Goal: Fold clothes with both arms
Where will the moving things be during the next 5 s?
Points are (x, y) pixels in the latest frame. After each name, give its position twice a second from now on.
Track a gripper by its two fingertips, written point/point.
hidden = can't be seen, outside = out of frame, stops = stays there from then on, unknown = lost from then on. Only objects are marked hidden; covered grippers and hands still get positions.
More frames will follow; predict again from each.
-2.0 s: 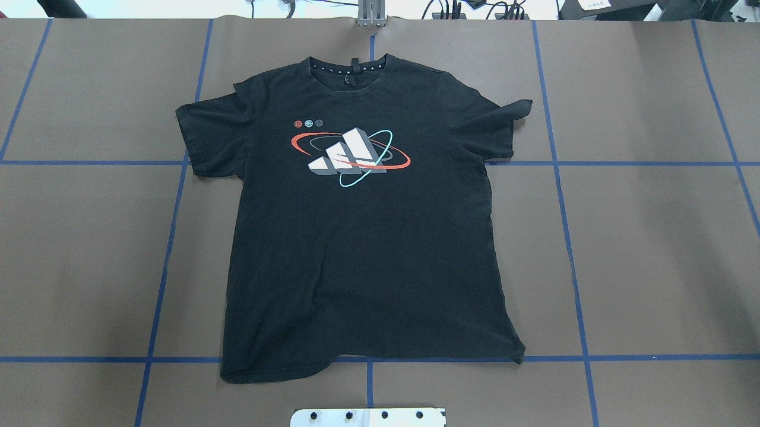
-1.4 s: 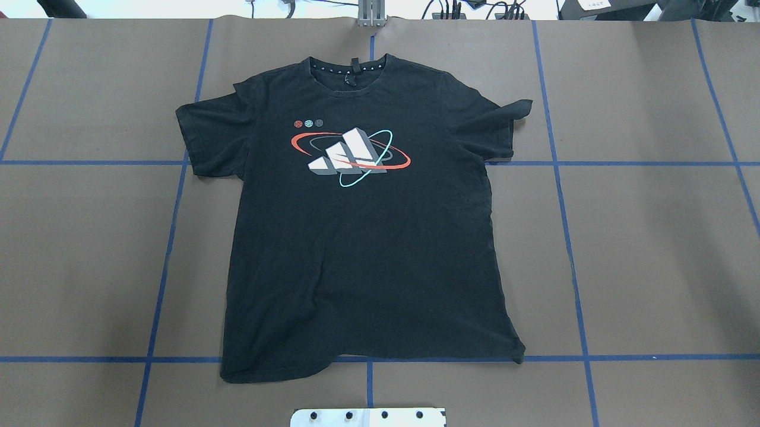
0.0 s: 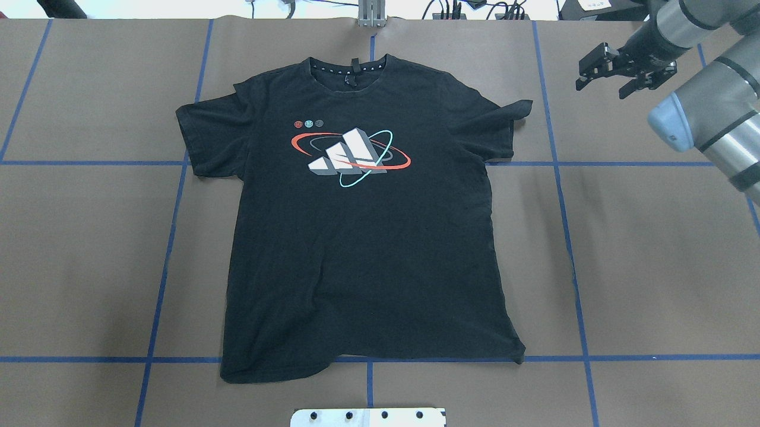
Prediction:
robot's left gripper: outside outside outside outside outside outside outside outside outside outside (20, 93)/(58, 104)
robot's right gripper: (580, 89)/(620, 97) (550, 76)/(582, 96) (525, 87)/(555, 106) (515, 95)/(540, 110) (519, 101)/(531, 108) (521, 98)/(525, 100) (495, 79)/(495, 79) (428, 93)/(428, 93) (397, 109)/(397, 109) (381, 105)/(396, 114) (383, 120)/(420, 143)

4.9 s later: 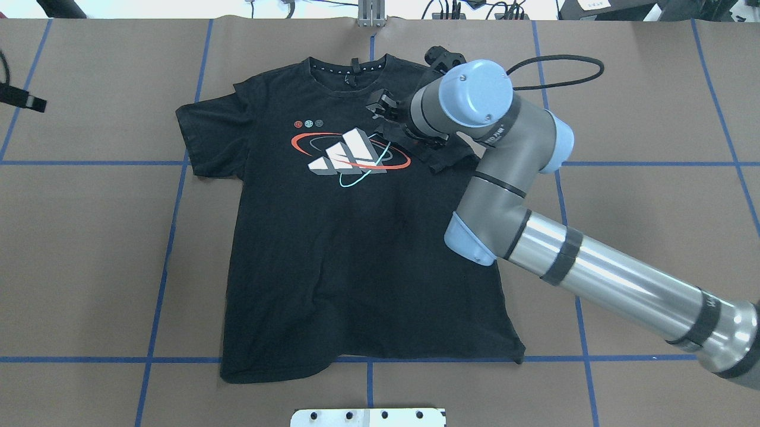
robot's left gripper: (5, 96)/(43, 108) (99, 76)/(132, 85) (150, 88)/(175, 95) (172, 104)/(189, 108) (179, 108)/(185, 110) (191, 103)/(192, 103) (245, 93)/(246, 93) (300, 97)/(300, 97) (308, 99)/(315, 97) (267, 130)/(297, 121) (246, 146)/(278, 135)
robot's right gripper: (380, 117)/(414, 138) (426, 145)/(465, 169) (454, 157)/(493, 182) (459, 159)/(497, 183) (456, 159)/(495, 183) (455, 159)/(493, 183) (452, 158)/(491, 181) (452, 156)/(490, 179) (451, 155)/(490, 179) (451, 182)/(487, 213) (480, 285)/(518, 316)

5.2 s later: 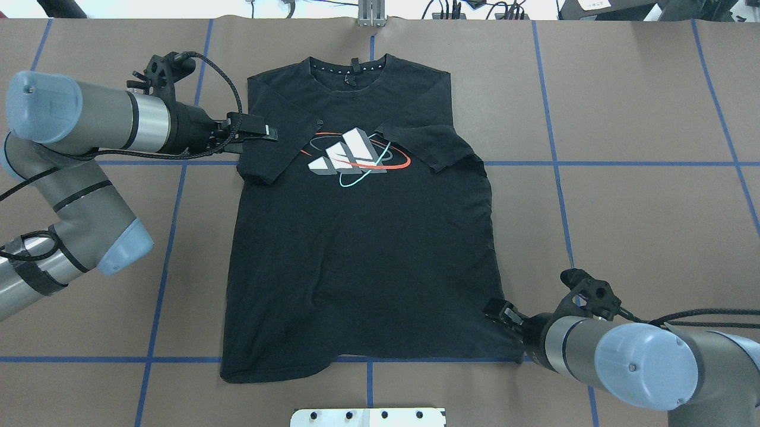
robot's left gripper: (245, 147)/(277, 136) (244, 148)/(276, 137) (243, 148)/(276, 137) (243, 149)/(276, 138) (242, 149)/(275, 138) (239, 160)/(271, 144) (223, 223)/(253, 199) (228, 312)/(265, 285) (218, 355)/(253, 334) (221, 365)/(252, 348) (227, 363)/(237, 358)
robot's right gripper: (491, 312)/(528, 342) (500, 327)/(534, 355) (501, 330)/(532, 358) (505, 332)/(531, 357) (513, 340)/(519, 345) (513, 344)/(514, 345) stops

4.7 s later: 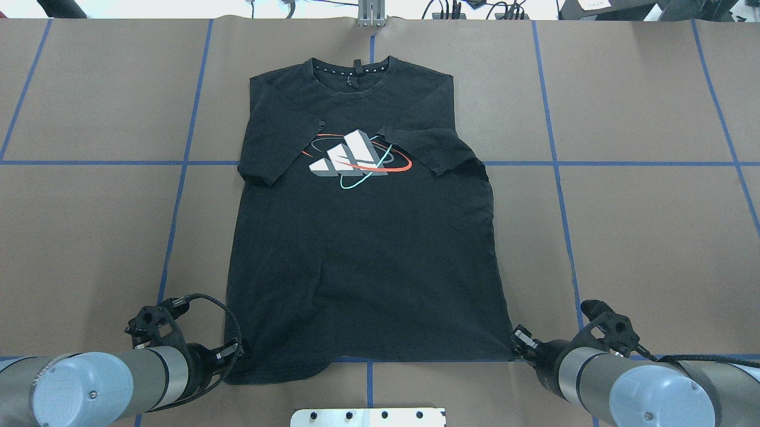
black printed T-shirt: (362, 224) (359, 228) (355, 233) stops
robot's left gripper: (222, 367)/(251, 351) (226, 362)/(227, 361) (208, 370)/(208, 370) (214, 379)/(214, 379) (223, 386)/(223, 386) (207, 383)/(207, 383) (201, 374)/(202, 373) (208, 376)/(215, 372) (205, 384)/(221, 372) (201, 405)/(225, 388) (204, 419)/(226, 403)
robot's right gripper: (518, 348)/(519, 349) (517, 348)/(518, 349) (518, 342)/(519, 344) (518, 334)/(519, 335) (526, 328)/(528, 329) (531, 325)/(532, 327) (529, 325)/(530, 326) (526, 325)/(527, 326) (520, 325)/(522, 326) stops

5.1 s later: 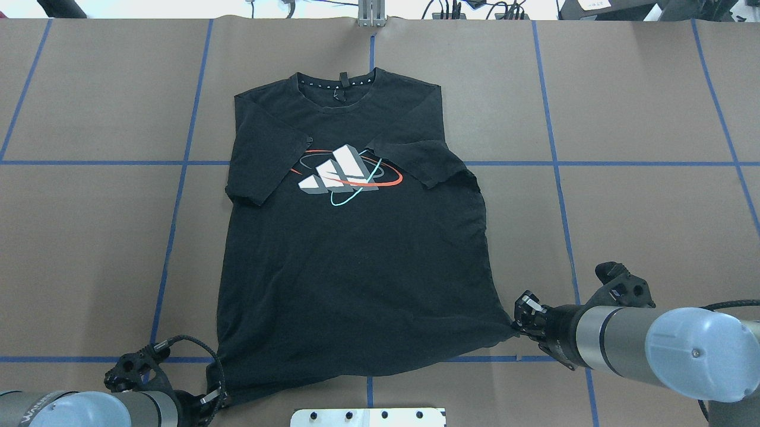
robot's left gripper: (204, 419)/(226, 404) (204, 414)/(225, 399) (204, 400)/(224, 387) (207, 406)/(228, 393) (207, 412)/(228, 399) (212, 410)/(226, 402) (209, 409)/(226, 399) (209, 410)/(227, 400) (211, 408)/(225, 400) (219, 400)/(219, 400) (223, 401)/(223, 401)

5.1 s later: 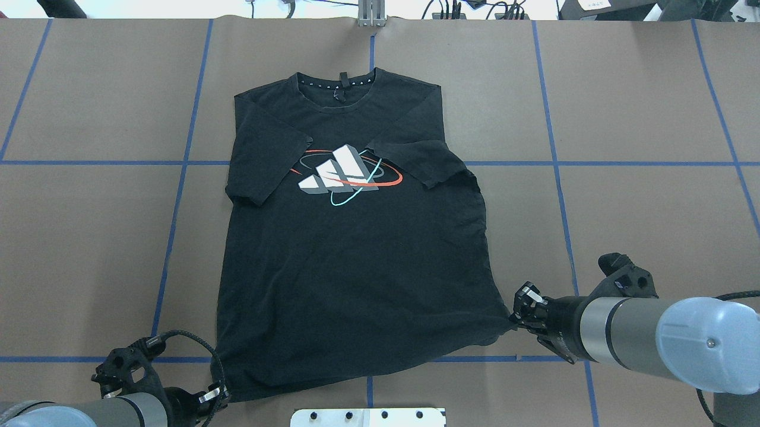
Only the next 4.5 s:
black printed T-shirt: (351, 237) (351, 233) (353, 209) (354, 172) (354, 163) (354, 154) stops
robot's left gripper: (223, 402)/(223, 402) (218, 388)/(219, 388) (208, 299)/(208, 299) (205, 169)/(205, 169) (187, 119)/(187, 119) (209, 95)/(209, 95) (213, 86)/(215, 84) (204, 87)/(221, 74) (197, 72)/(216, 56) (191, 72)/(211, 54)
robot's right gripper: (515, 318)/(516, 319) (525, 305)/(526, 307) (534, 233)/(535, 235) (520, 144)/(521, 145) (515, 105)/(516, 107) (493, 80)/(494, 82) (480, 70)/(485, 77) (465, 59)/(476, 74) (460, 100)/(475, 123) (471, 153)/(490, 184)

